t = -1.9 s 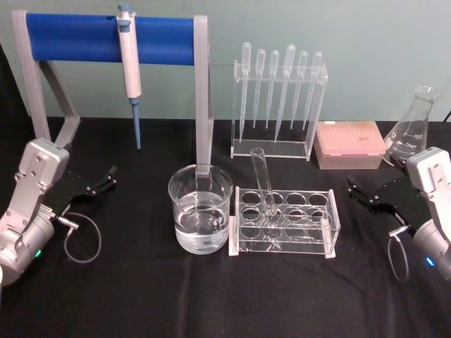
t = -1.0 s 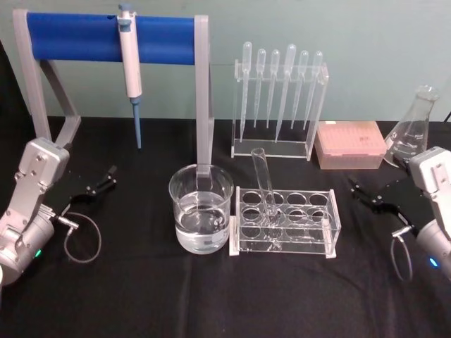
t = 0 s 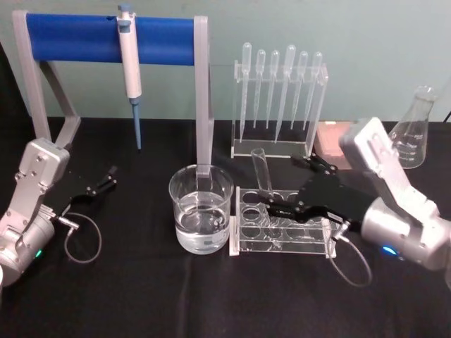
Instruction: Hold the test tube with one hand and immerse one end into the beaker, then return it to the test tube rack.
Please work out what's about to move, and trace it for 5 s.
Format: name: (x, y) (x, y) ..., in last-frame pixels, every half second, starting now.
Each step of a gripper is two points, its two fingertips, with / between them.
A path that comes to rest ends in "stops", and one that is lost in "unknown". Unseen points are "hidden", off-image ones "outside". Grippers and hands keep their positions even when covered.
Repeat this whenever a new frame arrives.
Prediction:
glass test tube: (266, 195) (266, 195) (268, 194) (271, 185) (280, 159) (284, 146) stops
robot's right gripper: (264, 198)/(294, 162) (241, 192)/(270, 159) (247, 186)/(265, 165) (257, 173)/(265, 165) (273, 130)/(282, 123) (275, 127)/(284, 120) stops

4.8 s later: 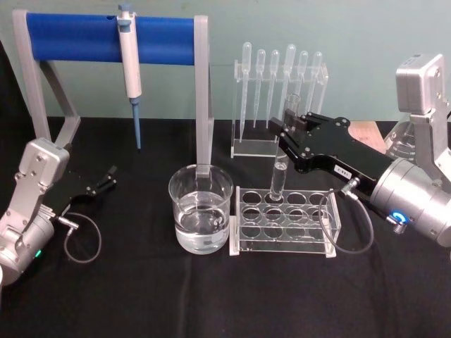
glass test tube: (284, 146) (284, 146) (284, 146) (284, 146) (284, 146) (274, 136) (229, 127) (200, 153) (200, 183) (201, 181) (199, 175)
robot's right gripper: (275, 127)/(284, 120) (275, 127)/(284, 120) (275, 127)/(284, 120) (275, 127)/(284, 120) (275, 127)/(284, 120) (273, 125)/(282, 117) (215, 97)/(224, 89) (181, 136)/(190, 128) (190, 170)/(198, 162) (190, 163)/(198, 155) (186, 158)/(195, 150)

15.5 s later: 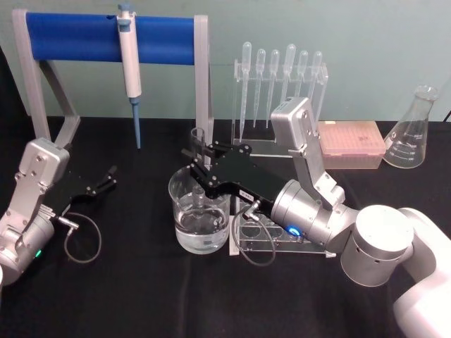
glass test tube: (199, 175) (199, 173) (199, 170) (252, 149) (295, 140) (292, 167) (285, 177) (278, 183) (273, 189) (268, 194) (266, 195)
robot's right gripper: (186, 157)/(195, 149) (186, 157)/(195, 149) (187, 153)/(195, 145) (216, 98)/(226, 90) (291, 122)/(301, 114) (281, 150)/(291, 143) (276, 159)/(285, 152) (267, 166)/(276, 159) (260, 174)/(268, 167) (261, 185)/(276, 172) (302, 200)/(337, 180)

